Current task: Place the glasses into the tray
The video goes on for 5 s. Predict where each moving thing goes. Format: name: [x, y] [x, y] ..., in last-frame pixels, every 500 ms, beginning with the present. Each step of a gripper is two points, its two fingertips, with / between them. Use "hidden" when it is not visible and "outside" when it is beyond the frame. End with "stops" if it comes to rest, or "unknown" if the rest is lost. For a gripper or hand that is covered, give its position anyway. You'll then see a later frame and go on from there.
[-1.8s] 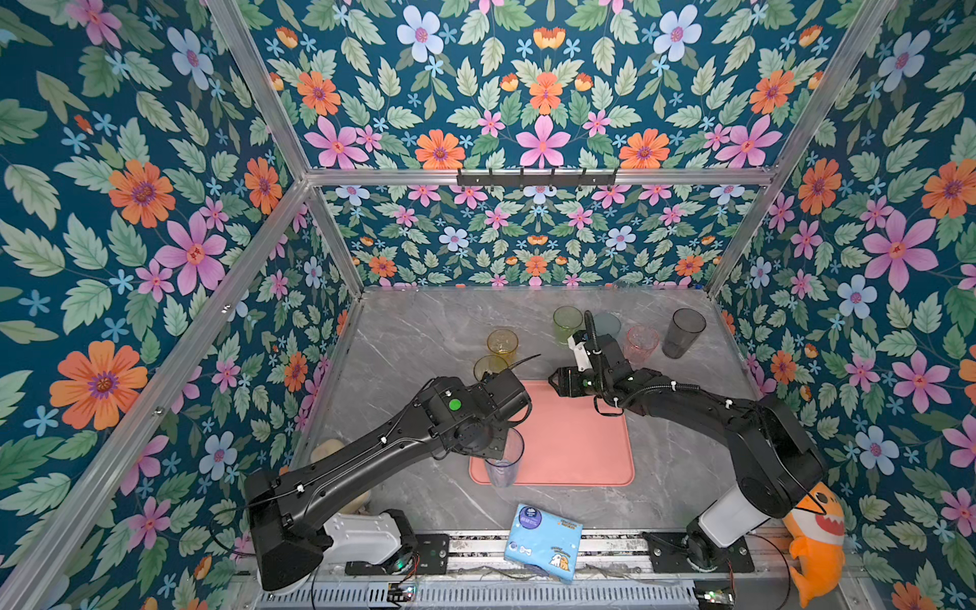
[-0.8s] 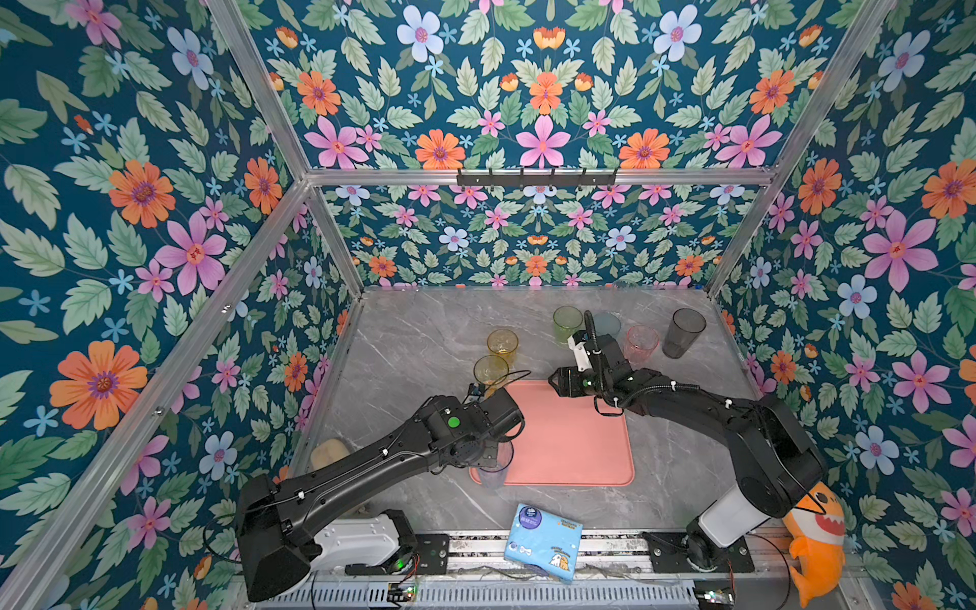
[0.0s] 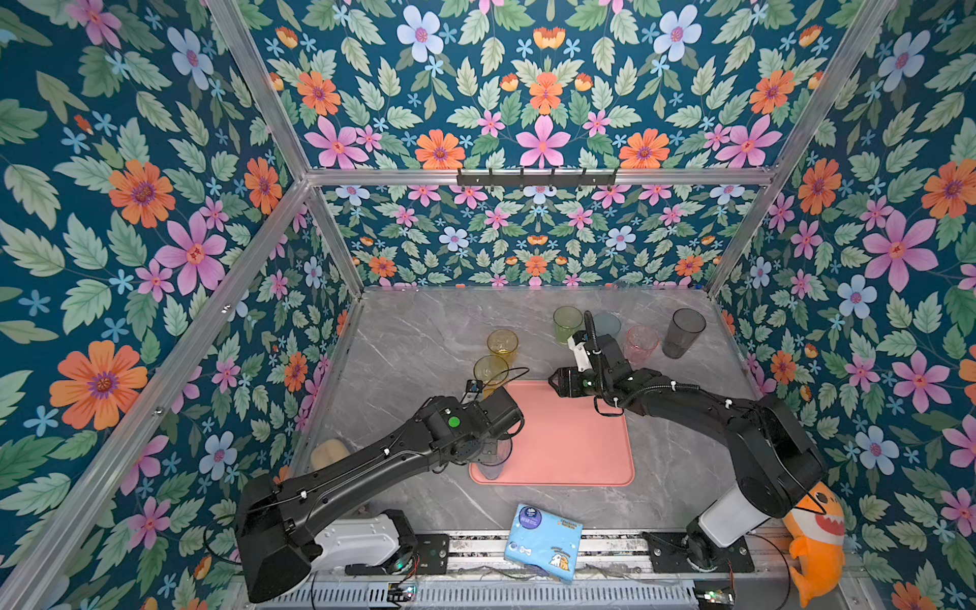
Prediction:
left gripper: [474, 456]/[483, 453] [471, 456]/[485, 450] [469, 456]/[486, 449] [466, 451]/[485, 442] [452, 417]/[472, 412] [444, 409]/[464, 409] [439, 407]/[460, 410] [436, 407]/[457, 410] [433, 406]/[455, 409] stops
right gripper: [555, 392]/[551, 377] [555, 392]/[551, 377] [555, 392]/[551, 377] [555, 392]/[551, 377] [555, 383]/[549, 369] [556, 359]/[552, 345] [571, 338]/[569, 323] [609, 312]/[601, 301] [634, 295]/[622, 284] [641, 295]/[629, 284] [643, 301]/[631, 290]

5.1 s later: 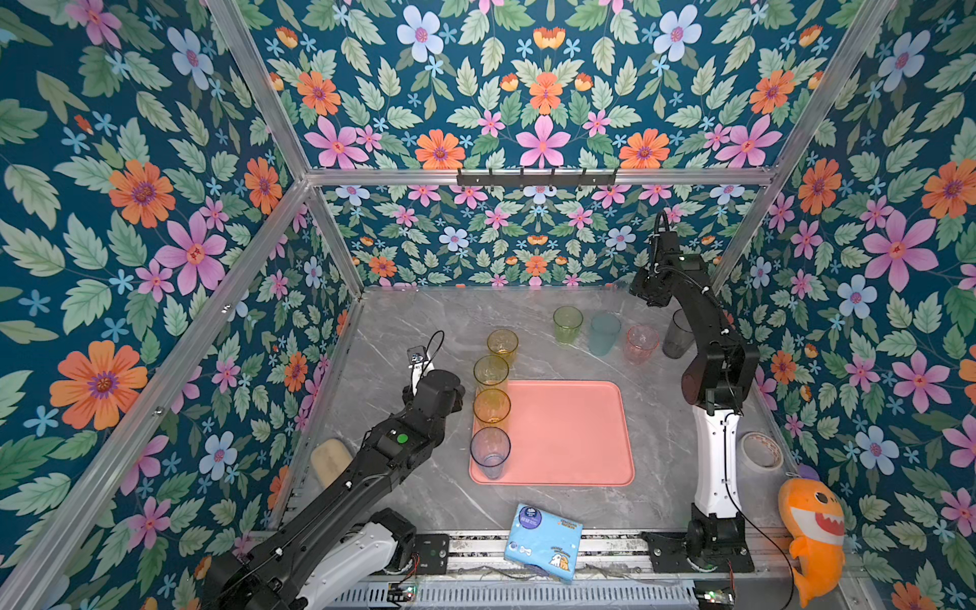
clear glass: [627, 302] [627, 302] [626, 301] [622, 294] [617, 287] [612, 282] [591, 307] [572, 333] [554, 361] [553, 376] [554, 381]
right gripper: [644, 302]/[631, 291] [642, 303]/[630, 294] [637, 302]/[630, 296] [632, 296]/[625, 290] [627, 290]/[621, 285] [621, 287]/[616, 282] [602, 307]/[598, 301] [585, 330]/[580, 324] [568, 360]/[563, 354] [566, 376]/[561, 370] [564, 381]/[560, 375]

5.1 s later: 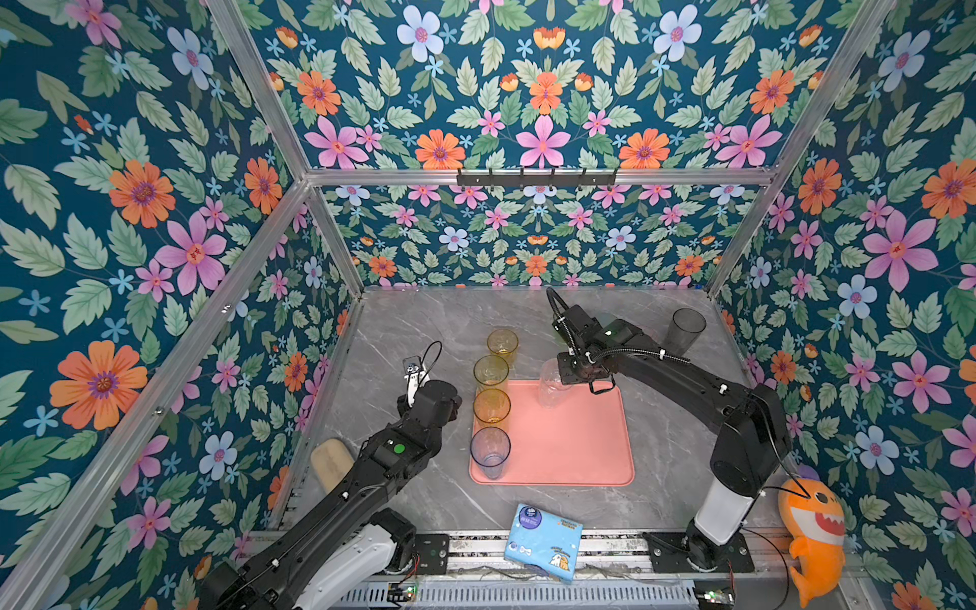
right gripper: [564, 381]/[560, 375] [563, 381]/[558, 375] [562, 381]/[557, 375] [563, 382]/[557, 375] [568, 378]/[558, 369] [581, 360]/[571, 352] [609, 335]/[598, 329] [626, 327]/[616, 321] [625, 325]/[615, 317] [622, 326]/[612, 320] [619, 331]/[608, 323]

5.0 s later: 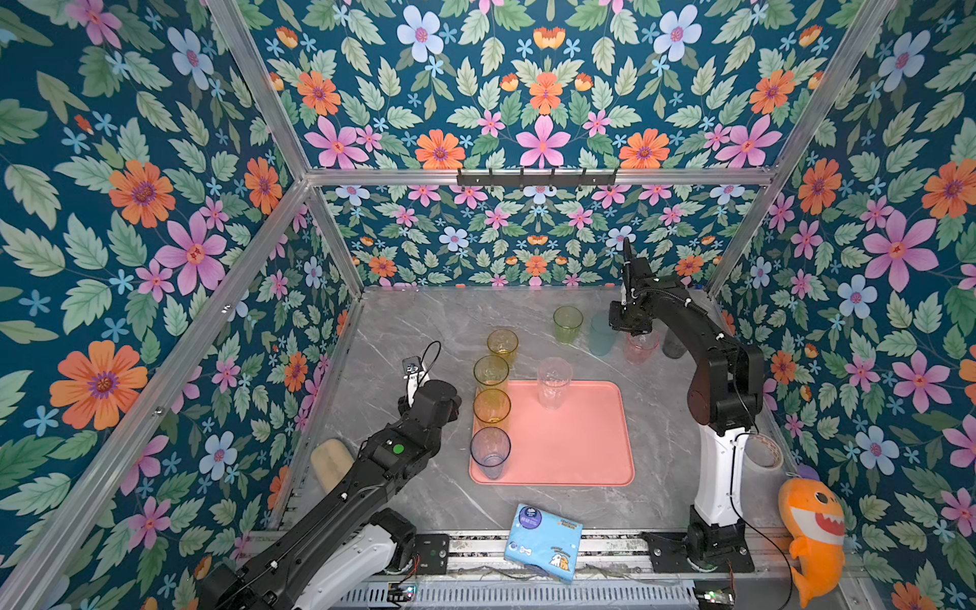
frosted teal glass: [604, 332] [604, 332] [604, 332] [604, 329] [605, 327] [609, 326] [615, 338] [617, 359] [601, 388] [586, 407] [572, 417]
right gripper: [619, 331]/[608, 323] [617, 331]/[608, 325] [615, 329]/[609, 324] [617, 327]/[611, 323] [620, 326]/[615, 321] [626, 326]/[621, 321] [633, 340]/[628, 334] [633, 362]/[629, 356] [614, 388]/[610, 381] [598, 406]/[593, 400] [584, 417]/[579, 411]

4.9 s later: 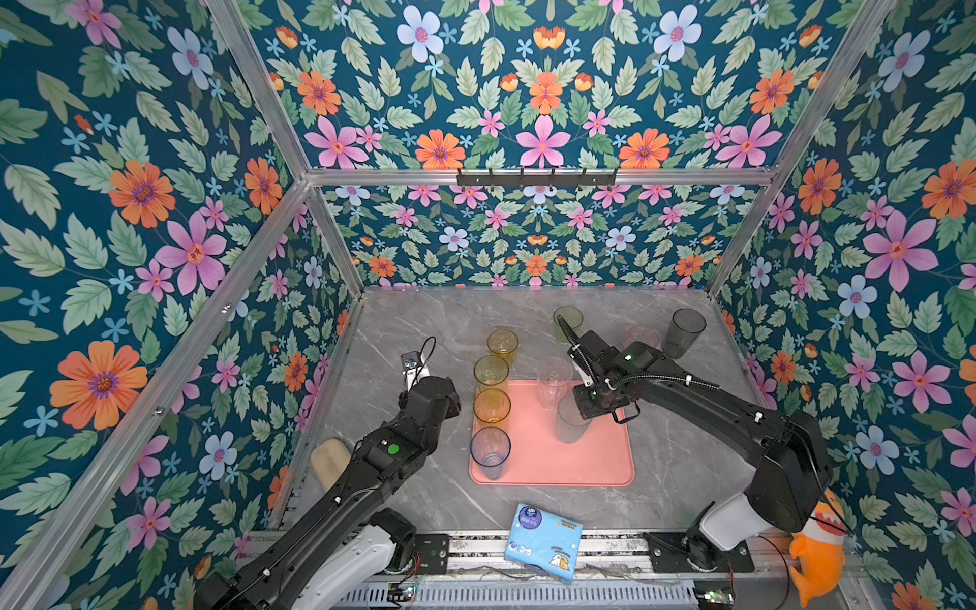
frosted teal glass: [573, 416] [564, 419] [557, 421] stops
right gripper: [586, 416]/[581, 410] [576, 419]/[571, 413] [569, 421]/[565, 414] [567, 420]/[562, 414] [566, 419]/[561, 413] [564, 420]/[558, 413] [563, 421]/[557, 413] [565, 422]/[555, 412] [568, 418]/[556, 407] [576, 405]/[564, 393] [598, 376]/[585, 366]

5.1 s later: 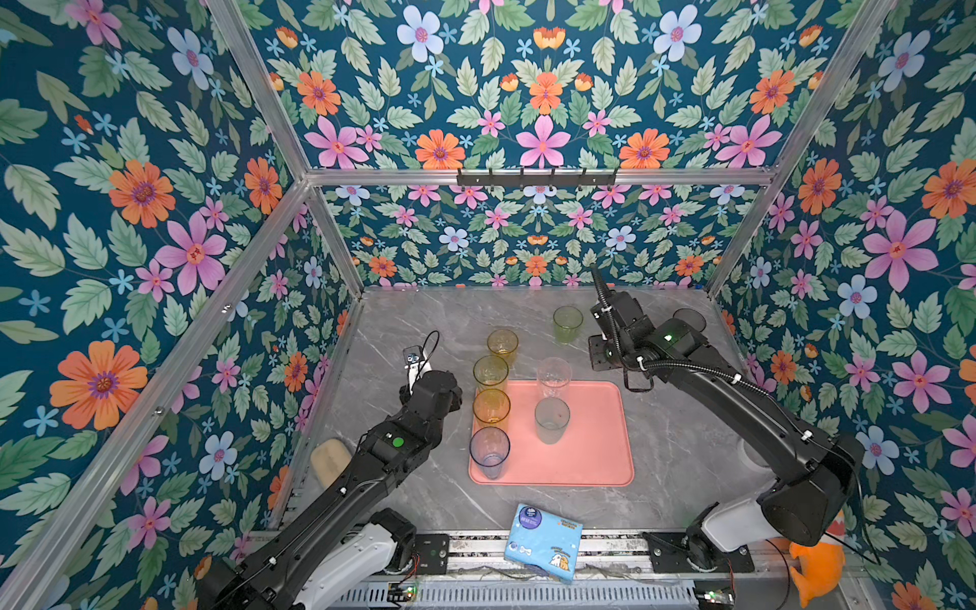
right gripper: [601, 372]/[589, 361] [657, 349]/[646, 339] [687, 336]/[677, 323] [705, 331]/[696, 316] [703, 333]/[693, 318] [698, 335]/[689, 320] [698, 335]/[689, 322] [698, 335]/[690, 323] [698, 334]/[691, 323] stops

